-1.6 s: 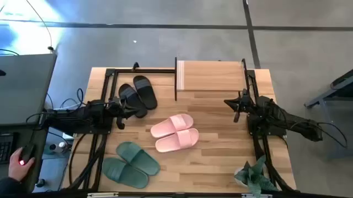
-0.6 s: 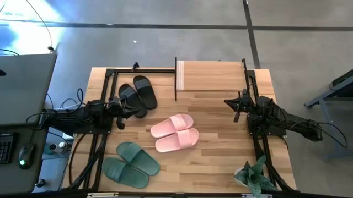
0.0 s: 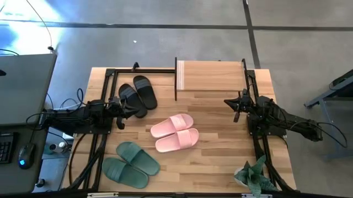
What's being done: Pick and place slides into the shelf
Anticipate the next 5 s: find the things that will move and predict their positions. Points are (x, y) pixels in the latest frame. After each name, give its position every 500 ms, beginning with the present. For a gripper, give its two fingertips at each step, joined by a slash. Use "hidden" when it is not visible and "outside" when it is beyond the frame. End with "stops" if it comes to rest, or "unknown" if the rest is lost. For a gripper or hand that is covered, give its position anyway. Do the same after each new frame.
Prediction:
robot's left gripper: (140, 111)/(140, 111) (140, 111)/(140, 111) (140, 111)/(140, 111) (140, 111)/(140, 111) (140, 111)/(140, 111) (140, 111)/(140, 111) (139, 109)/(139, 109) (127, 99)/(127, 99) (117, 101)/(116, 101) (130, 105)/(130, 105) (143, 111)/(143, 111)
robot's right gripper: (224, 101)/(224, 101) (224, 101)/(224, 101) (224, 101)/(224, 101) (224, 102)/(224, 102) (226, 97)/(226, 97) (252, 89)/(252, 89) (255, 90)/(255, 90) (254, 87)/(254, 87) (214, 96)/(214, 96) (201, 106)/(201, 106) (190, 115)/(192, 111)

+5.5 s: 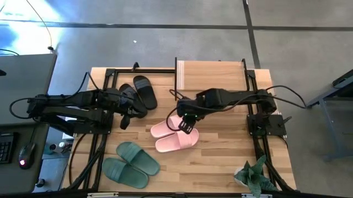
pink slide sandal: (178, 140) (178, 140) (178, 140) (178, 140) (178, 140) (179, 140) (185, 139) (190, 136) stops
robot's right gripper: (187, 121)/(189, 117) (182, 134)/(185, 131) (179, 141)/(183, 138) (179, 140)/(183, 138) (177, 141)/(181, 139) (182, 141)/(185, 138) (193, 134)/(195, 132) (193, 133)/(194, 131) (192, 138)/(196, 133) (191, 136)/(195, 130) (191, 135)/(195, 130)

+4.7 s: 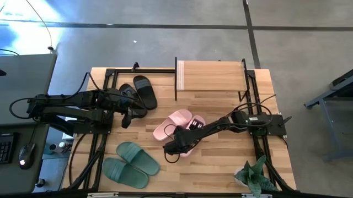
pink slide sandal: (191, 136) (193, 136) (196, 136) (197, 135) (196, 133) (206, 112) (226, 81) (233, 65) (227, 78) (229, 75) (231, 73)
robot's right gripper: (191, 136)/(195, 130) (193, 134)/(195, 130) (200, 136)/(202, 133) (200, 135)/(201, 134) (200, 131)/(200, 131) (211, 101)/(211, 101) (235, 66)/(235, 66) (236, 54)/(236, 54) (229, 69)/(229, 69) (230, 66)/(230, 66) (233, 64)/(233, 64)

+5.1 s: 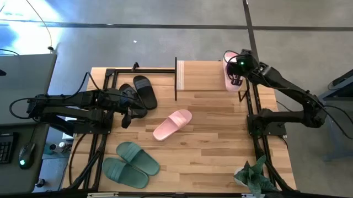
robot's right gripper: (234, 64)/(234, 64) (236, 66)/(236, 66) (236, 68)/(236, 68) (237, 68)/(237, 68) (236, 69)/(237, 67) (235, 70)/(236, 67) (239, 73)/(241, 69) (240, 70)/(242, 66) (231, 66)/(231, 62) (193, 79)/(194, 76) (169, 105)/(172, 101)

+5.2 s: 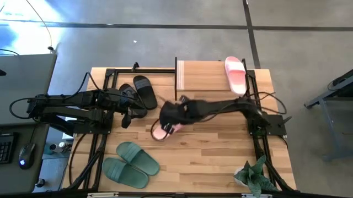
pink slide sandal: (173, 124) (173, 124) (173, 124) (174, 124) (175, 124) (178, 125) (179, 126) (184, 122) (208, 89) (229, 62) (223, 71)
robot's right gripper: (170, 115)/(172, 112) (176, 123)/(178, 120) (172, 122)/(176, 116) (173, 123)/(176, 118) (179, 120)/(182, 116) (183, 118)/(184, 116) (183, 120)/(183, 120) (188, 111)/(188, 111) (218, 73)/(218, 73) (239, 49)/(239, 49) (228, 63)/(228, 63)

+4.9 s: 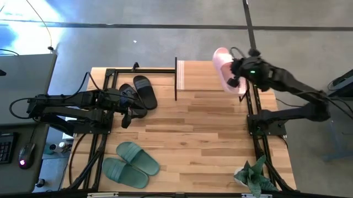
pink slide sandal: (226, 70) (213, 73) (217, 70) (219, 73) stops
robot's right gripper: (232, 61)/(232, 61) (217, 63)/(217, 63) (221, 62)/(221, 62) (222, 64)/(222, 64) (223, 66)/(223, 66) (223, 68)/(223, 67) (222, 70)/(223, 65) (222, 71)/(224, 65) (224, 72)/(226, 67) (224, 88)/(225, 84) (246, 91)/(246, 91)

